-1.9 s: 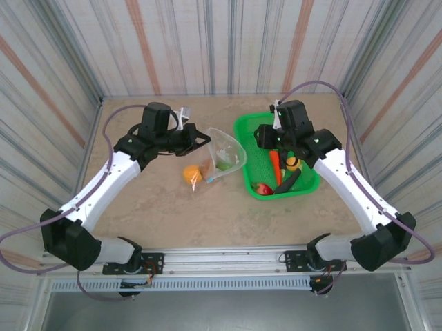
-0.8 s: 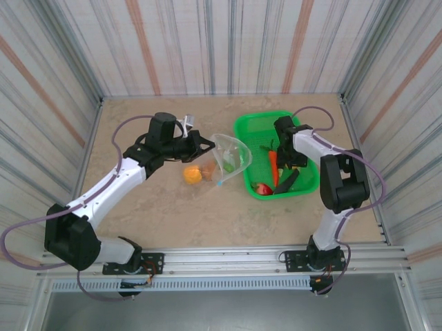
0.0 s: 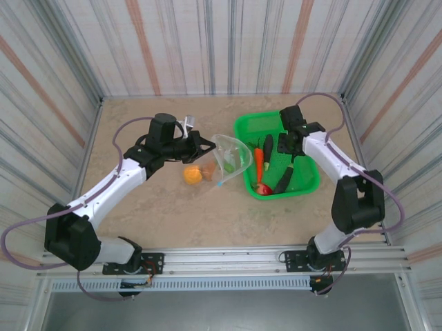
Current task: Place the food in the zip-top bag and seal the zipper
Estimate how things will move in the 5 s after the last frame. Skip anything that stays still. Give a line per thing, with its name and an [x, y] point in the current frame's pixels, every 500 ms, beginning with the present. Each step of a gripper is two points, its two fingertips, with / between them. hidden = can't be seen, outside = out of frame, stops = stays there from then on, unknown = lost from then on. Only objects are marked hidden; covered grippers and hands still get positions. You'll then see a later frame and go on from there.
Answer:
clear zip-top bag: [220, 162] [220, 162] [215, 161] [211, 160] [207, 159] stops
small yellow-orange fruit: hidden [269, 133] [245, 142] [221, 151] [198, 159] [193, 162] stops
toy carrot: [258, 161] [258, 161] [258, 161] [258, 161] [258, 161] [258, 161] [258, 161] [258, 161] [258, 161] [260, 150] [249, 129]
round orange: [192, 174] [192, 174] [192, 178] [191, 181] [191, 185] stops
green toy vegetable: [229, 167] [227, 167] [224, 166] [220, 165] [216, 163] [213, 163] stops
robot's left gripper: [214, 146]/[215, 146] [213, 146]/[213, 145] [203, 138]/[203, 138] [200, 135]/[200, 135] [198, 135]/[199, 134] [196, 136]/[196, 136] [191, 139]/[191, 139] [190, 140]/[190, 140] [190, 140]/[190, 140] [189, 140]/[190, 139] [195, 138]/[195, 138]
robot's right gripper: [283, 147]/[296, 148] [260, 138]/[272, 138] [220, 148]/[230, 145] [212, 150]/[225, 147] [217, 152]/[234, 147] [240, 129]/[254, 128] [252, 145]/[264, 145] [251, 147]/[263, 147] [252, 152]/[261, 151] [256, 143]/[262, 143] [252, 116]/[258, 114]

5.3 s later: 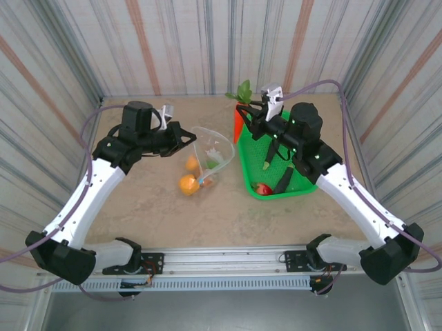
small yellow-orange fruit: [193, 163] [191, 163] [191, 163] [191, 163] [192, 163] [193, 163] [193, 165] [192, 168] [192, 170] stops
toy carrot: [240, 115] [209, 125] [205, 144] [205, 150] [207, 153] [209, 155] [206, 159] [200, 163] [196, 165] [199, 165] [199, 166]
robot's left gripper: [195, 138]/[195, 138] [191, 133]/[191, 133] [192, 131]/[192, 131] [192, 131]/[192, 131] [192, 132]/[192, 131] [192, 135]/[192, 135] [191, 141]/[191, 141] [181, 141]/[181, 141] [184, 144]/[186, 143] [188, 146]/[191, 145] [195, 156]/[195, 156]
robot's right gripper: [238, 107]/[244, 104] [208, 122]/[214, 115] [201, 141]/[208, 134] [201, 143]/[211, 133] [217, 134]/[225, 127] [225, 136]/[234, 132] [227, 143]/[227, 143] [226, 138]/[226, 138] [217, 141]/[217, 141] stops

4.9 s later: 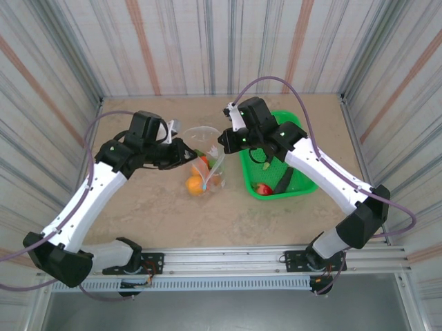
small yellow-orange fruit: [197, 171] [180, 176] [178, 180] [185, 179] stops
toy carrot: [202, 164] [188, 173] [187, 176] [193, 175] stops
dark toy eggplant: [271, 152] [271, 152] [271, 152] [271, 152] [271, 152] [267, 150] [254, 141] [241, 131] [228, 128] [218, 146] [210, 160]
round orange: [195, 185] [183, 191] [183, 194] [189, 193] stops
brown toy potato: [213, 180] [198, 185] [197, 186] [205, 184] stops
green toy vegetable: [212, 163] hidden hidden hidden [209, 170] [209, 170] [209, 170] [209, 170] [209, 171] [211, 172] [213, 173]
robot's left gripper: [193, 157]/[196, 156] [190, 143]/[190, 143] [193, 147]/[194, 147] [202, 147]/[202, 147] [202, 151]/[202, 151] [202, 152]/[202, 152] [200, 153]/[201, 153] [204, 150]/[204, 150] [205, 151]/[205, 151] [202, 149]/[202, 149] [201, 147]/[201, 147]
robot's right gripper: [219, 141]/[220, 141] [224, 136]/[226, 136] [222, 132]/[237, 129] [264, 141]/[280, 145] [268, 139]/[282, 143] [269, 142]/[277, 145] [273, 133]/[281, 136] [250, 107]/[258, 106] [220, 115]/[227, 110] [207, 134]/[213, 129] [208, 143]/[220, 135]

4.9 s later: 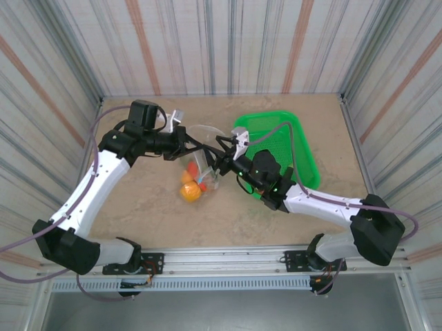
red toy strawberry: hidden [262, 189] [262, 189] [263, 189] [264, 189] [264, 190] [264, 190] [264, 190] [269, 190] stops
robot's right gripper: [204, 146]/[217, 138] [230, 119]/[242, 115] [264, 145]/[280, 150] [259, 171]/[273, 176] [259, 183]/[274, 187] [262, 185]/[269, 187] [270, 173]/[277, 175] [258, 181]/[273, 181] [261, 190]/[275, 189] [270, 175]/[278, 175] [261, 183]/[281, 186]

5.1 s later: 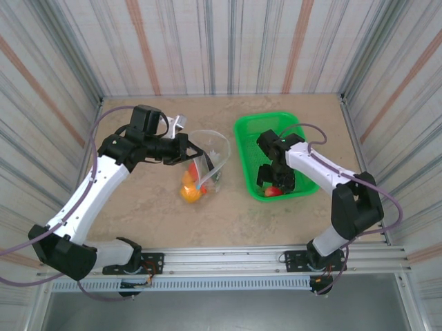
dark toy eggplant: [210, 165] [208, 167] [207, 170] [207, 170] [207, 170] [206, 171] [205, 171] [204, 171] [203, 172] hidden hidden
red toy strawberry: [272, 191] [271, 188] [270, 183] [267, 157] [244, 133] [215, 138] [210, 151] [204, 164] [201, 173] stops
robot's left gripper: [202, 153]/[202, 153] [202, 153]/[203, 153] [203, 153]/[203, 153] [202, 151]/[202, 151] [203, 152]/[203, 152] [201, 152]/[201, 152] [192, 147]/[192, 147] [192, 149]/[192, 149] [196, 153]/[197, 153] [196, 157]/[196, 157] [196, 160]/[196, 160]
robot's right gripper: [262, 186]/[283, 190] [259, 191]/[277, 194] [262, 184]/[278, 187] [265, 159]/[281, 162] [233, 132]/[249, 132] [207, 144]/[219, 146] [209, 156]/[229, 155] [207, 156]/[229, 152] [226, 139]/[246, 136] [272, 161]/[292, 164] [281, 172]/[294, 174]

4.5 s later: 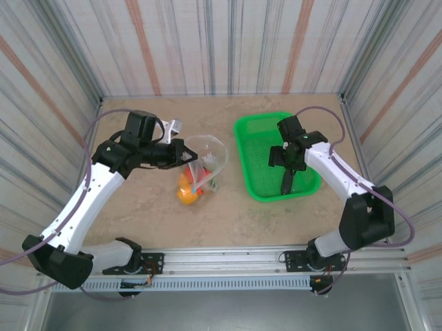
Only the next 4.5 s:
clear zip-top bag: [202, 166] [202, 167] [202, 167] [202, 167] [202, 165] [200, 165] [199, 165] [196, 163] [188, 163] [194, 166]
small yellow-orange fruit: [184, 181] [184, 181] [184, 181] [184, 181] [184, 180] [184, 180] [184, 180] [182, 180] [173, 181] [177, 183]
toy carrot: [191, 178] [191, 178] [191, 178] [191, 178] [191, 177] [191, 177] [191, 177] [189, 177] [179, 177] [184, 178]
dark toy eggplant: [287, 178] [286, 178] [284, 165] [278, 137] [239, 117] [202, 138] [199, 155] [197, 160] [193, 165] [198, 167]
red toy strawberry: [202, 174] [203, 175] [203, 175] [204, 175] [201, 173] [201, 173] [200, 175] [198, 175] [189, 175] [194, 178]
round orange: [187, 194] [187, 194] [187, 194] [187, 194] [187, 194] [187, 194] [187, 194] [185, 194] [175, 193] [181, 195]
brown toy potato: [205, 185] [205, 185] [205, 185] [205, 185] [205, 185] [205, 185] [205, 185] [202, 185] [193, 186] [199, 188]
green toy vegetable: [211, 183] [211, 183] [211, 183] [211, 183] [211, 181] [211, 181] [211, 180] [207, 174] [200, 174] [205, 177]
robot's left gripper: [196, 157]/[196, 157] [196, 160]/[196, 160] [196, 160]/[196, 160] [196, 159]/[196, 159] [194, 153]/[194, 153] [194, 153]/[194, 153] [194, 153]/[194, 153] [187, 148]/[187, 148] [181, 148]/[181, 148] [187, 154]/[187, 154]
robot's right gripper: [272, 162]/[292, 164] [281, 172]/[294, 175] [283, 168]/[289, 169] [278, 127]/[285, 128] [235, 109]/[241, 106] [196, 134]/[201, 129] [192, 148]/[203, 140] [199, 125]/[212, 116] [238, 136]/[248, 135] [230, 184]/[239, 182]

